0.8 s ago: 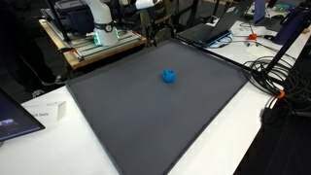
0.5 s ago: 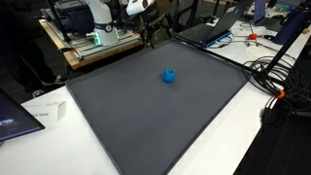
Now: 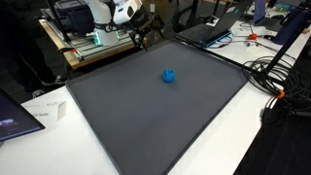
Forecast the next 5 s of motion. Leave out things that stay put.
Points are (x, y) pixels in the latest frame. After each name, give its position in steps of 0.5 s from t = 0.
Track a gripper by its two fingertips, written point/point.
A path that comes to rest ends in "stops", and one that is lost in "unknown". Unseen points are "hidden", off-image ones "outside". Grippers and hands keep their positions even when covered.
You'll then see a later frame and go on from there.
gripper: (147, 50)/(162, 39) (140, 50)/(156, 40) (135, 49)/(152, 41) (133, 39)/(151, 32) (137, 28)/(154, 21) (130, 17)/(147, 13) (129, 14)/(146, 11) (129, 14)/(146, 11) (132, 12)/(149, 11) (133, 9)/(150, 9) (139, 7)/(157, 7)

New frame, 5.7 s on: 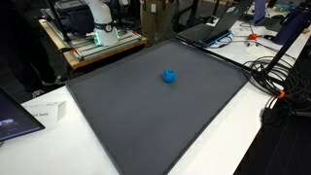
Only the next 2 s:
gripper: (145, 11)/(163, 10) (148, 11)/(165, 10) (152, 19)/(169, 18) (156, 28)/(172, 28) (161, 31)/(176, 31)

